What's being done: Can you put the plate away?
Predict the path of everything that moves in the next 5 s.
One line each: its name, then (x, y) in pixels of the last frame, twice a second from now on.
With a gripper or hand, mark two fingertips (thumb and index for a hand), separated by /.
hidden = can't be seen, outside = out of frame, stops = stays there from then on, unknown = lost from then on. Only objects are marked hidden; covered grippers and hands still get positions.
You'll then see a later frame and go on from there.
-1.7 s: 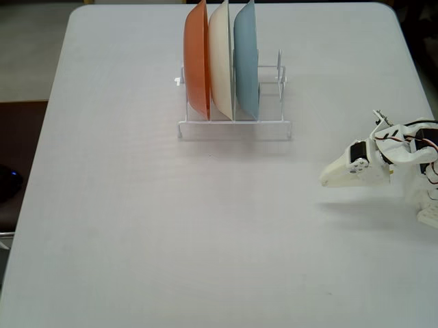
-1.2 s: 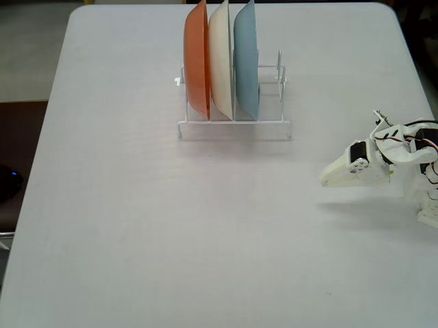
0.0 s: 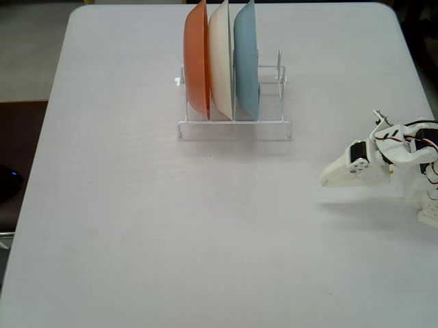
yellow plate: hidden hidden hidden hidden hidden (4, 251) (180, 210) (254, 191) (262, 190) (269, 190) (273, 190)
human hand: outside outside outside outside outside (3, 201)/(14, 220) (159, 153)/(167, 173) (225, 131)/(233, 152) (233, 129)/(240, 150) (240, 129)/(246, 150) (243, 130)/(249, 151)
gripper: (321, 179)/(321, 179) (321, 179)/(321, 179) (319, 177)/(319, 177) (320, 178)/(320, 178) (321, 179)/(321, 178) (321, 179)/(321, 179) (321, 179)/(321, 179) (321, 179)/(321, 179) (319, 162)/(319, 162) (295, 147)/(295, 147) (277, 155)/(276, 155)

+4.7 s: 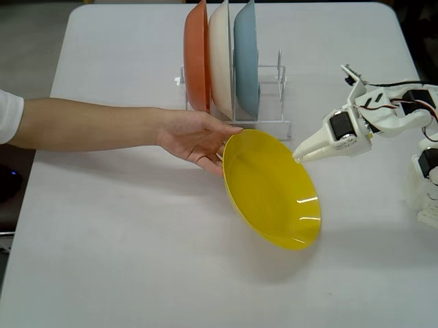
yellow plate: (271, 189) (274, 190) (275, 190) (277, 191) (277, 191) (269, 186) (266, 172) (292, 122) (317, 77) (311, 42) (295, 29)
human hand: (242, 129)/(248, 150) (244, 131)/(250, 152) (246, 131)/(251, 152) (247, 132)/(252, 153) (247, 132)/(252, 153) (248, 128)/(254, 146) (247, 125)/(256, 141) (242, 129)/(257, 150) outside outside outside
gripper: (291, 156)/(291, 156) (267, 156)/(258, 151) (255, 168)/(237, 162) (246, 179)/(223, 172) (235, 187)/(211, 181) (245, 190)/(242, 189) (253, 134)/(253, 133) (318, 82)/(318, 82) (337, 56)/(337, 56) (324, 34)/(324, 34) (306, 17)/(306, 17)

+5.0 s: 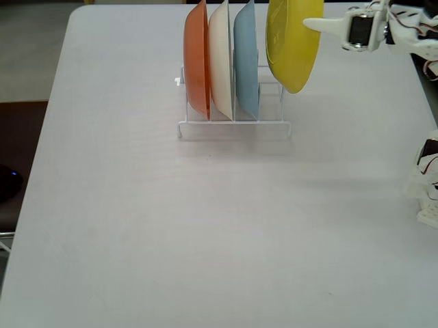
yellow plate: (295, 29) (284, 36) (281, 54) (273, 59) stops
gripper: (306, 17)/(306, 17) (296, 22)/(296, 22) (289, 38)/(288, 38) (290, 51)/(274, 42) (319, 75)/(299, 60) (323, 156)/(312, 140) (319, 177)/(318, 176) (323, 185)/(322, 185) stops

